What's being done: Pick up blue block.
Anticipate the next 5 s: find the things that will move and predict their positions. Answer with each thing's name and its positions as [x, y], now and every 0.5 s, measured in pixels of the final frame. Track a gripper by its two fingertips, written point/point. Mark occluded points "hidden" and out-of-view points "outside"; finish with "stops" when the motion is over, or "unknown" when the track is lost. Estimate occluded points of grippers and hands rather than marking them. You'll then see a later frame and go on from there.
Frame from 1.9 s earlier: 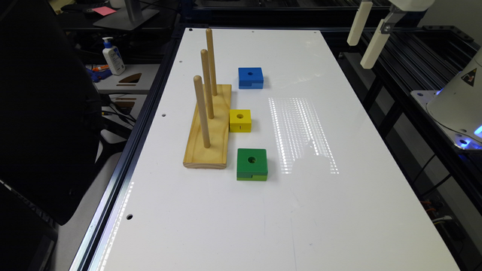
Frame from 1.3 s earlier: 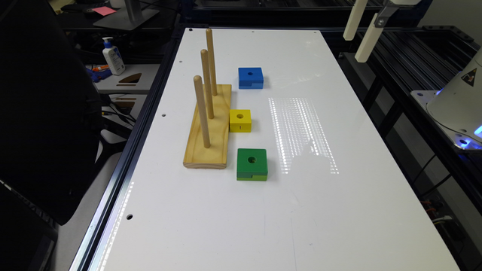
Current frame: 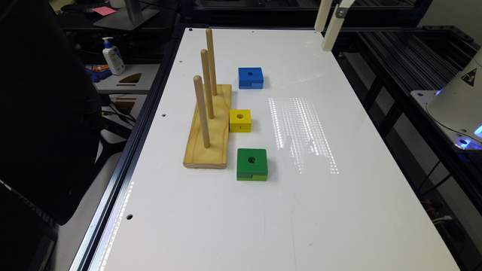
robot gripper: [326, 50]/[319, 30] [316, 45]/[309, 26] [306, 40]/[300, 23] [295, 35]/[291, 19] [286, 32]/[283, 16] [281, 30]/[278, 15] [276, 29]/[275, 14] [273, 29]/[272, 14] [267, 50]/[267, 33] [265, 58]/[264, 41] [257, 68]/[257, 51]

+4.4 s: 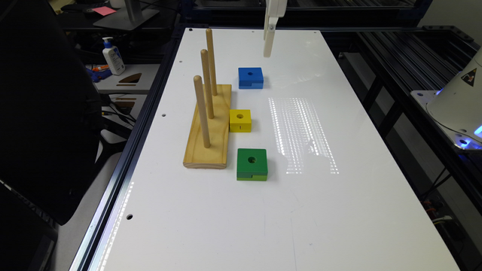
robot gripper: [267, 56]/[266, 39] [258, 68]/[258, 50] [252, 69]/[252, 51] [251, 75]/[252, 57] [251, 78]/[252, 60] [251, 83]/[252, 65] [250, 87]/[251, 69] [250, 88]/[251, 70] [250, 93]/[251, 75] [244, 92]/[246, 78] [245, 92]/[246, 78]

